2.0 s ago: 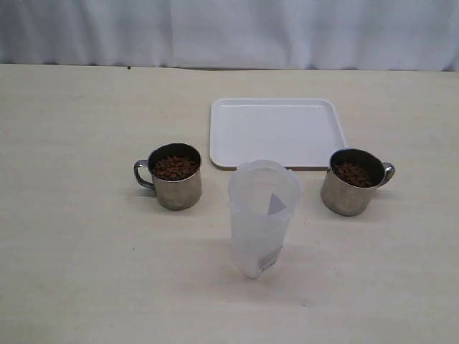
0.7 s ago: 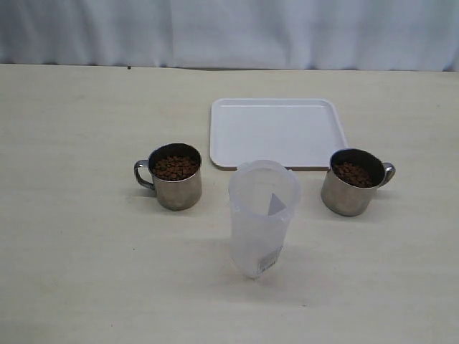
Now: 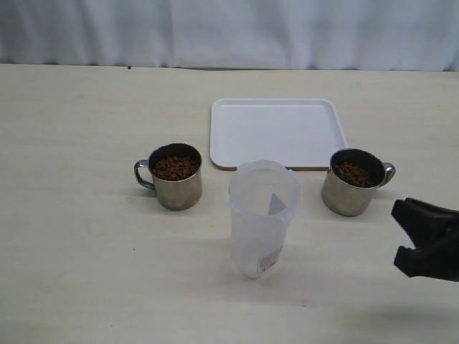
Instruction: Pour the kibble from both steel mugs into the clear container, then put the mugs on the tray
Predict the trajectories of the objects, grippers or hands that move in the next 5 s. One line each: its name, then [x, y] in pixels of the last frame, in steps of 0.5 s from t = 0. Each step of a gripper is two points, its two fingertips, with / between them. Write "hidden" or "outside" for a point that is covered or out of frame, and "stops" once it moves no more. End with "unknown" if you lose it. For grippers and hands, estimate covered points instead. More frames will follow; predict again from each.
steel mug: [354, 182] [354, 182] [354, 182] [351, 181] [349, 181] [350, 180] [351, 179] [368, 170] [395, 156] [383, 151] [355, 146]
robot's right gripper: [399, 205]/[404, 204] [350, 217]/[391, 204] [340, 203]/[377, 190] [332, 200]/[366, 185] [327, 192]/[360, 174] [327, 184]/[361, 167] [326, 183]/[355, 170] [356, 170]/[391, 166] [353, 151]/[386, 150] [349, 157]/[392, 145] [325, 159]/[370, 129]

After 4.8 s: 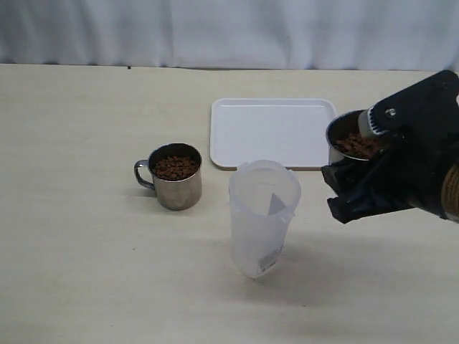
steel mug: [360, 152] [348, 136] [336, 123] [327, 120] [316, 118] [313, 120] [312, 119] [304, 124] [297, 128] [297, 120] [300, 109]
robot's right gripper: [331, 166]/[375, 142] [323, 151]/[368, 116] [308, 147]/[343, 105] [299, 156]/[324, 107] [297, 146]/[318, 95] [299, 149]/[312, 98] [302, 148]/[309, 96] [302, 146]/[307, 94] [294, 157]/[297, 106] [292, 142]/[291, 90] [296, 133]/[291, 81]

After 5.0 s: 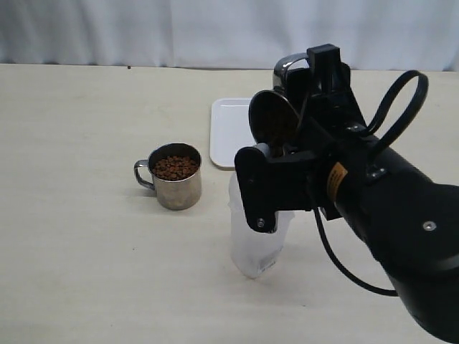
robot's right gripper: [296, 133]/[291, 81] [297, 129]/[288, 78] [302, 125]/[292, 74] [305, 123]/[290, 74] [302, 124]/[285, 77] [300, 128]/[279, 85] [310, 128]/[290, 85] [303, 141]/[282, 97] [299, 124]/[274, 81] stops

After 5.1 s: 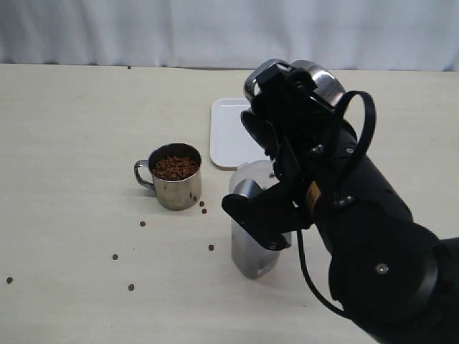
steel mug: [293, 105] [293, 104] [284, 110] [293, 105] [292, 114] [275, 131] [271, 131] [329, 77] [403, 84] [430, 137] [382, 161]
robot's right gripper: [301, 123]/[273, 83] [303, 120]/[269, 84] [303, 120]/[269, 85] [304, 116]/[268, 80] [302, 128]/[264, 97] [281, 140]/[239, 112] [288, 148]/[245, 123] [302, 87]/[329, 18] [380, 56]/[453, 10] [400, 143]/[455, 129] [353, 170]/[393, 157]

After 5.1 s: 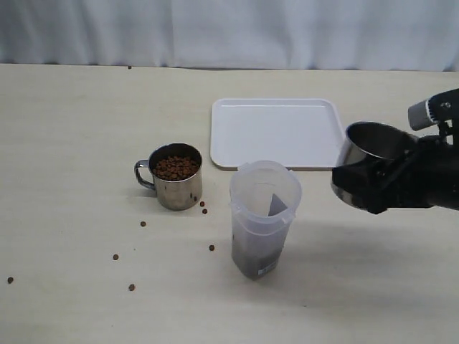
steel mug: [373, 164] [365, 170] [345, 185] [335, 194] [330, 194] stops
robot's right gripper: [342, 171]/[377, 157] [336, 172]/[365, 160] [317, 196]/[341, 180] [312, 202]/[338, 179] [318, 186]/[347, 158] [435, 144]/[440, 142] outside outside outside outside outside

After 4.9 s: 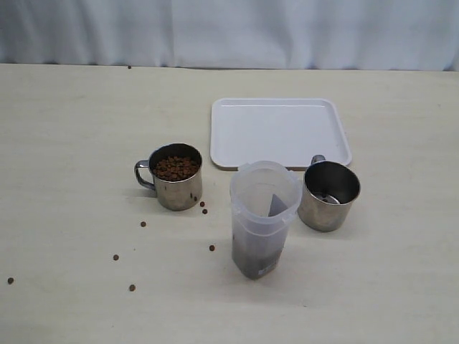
robot's left gripper: outside outside outside outside outside outside [14, 186]/[14, 186] [102, 228]/[123, 253] [146, 195]/[170, 227] [155, 169]/[176, 201] [165, 166]/[184, 197]

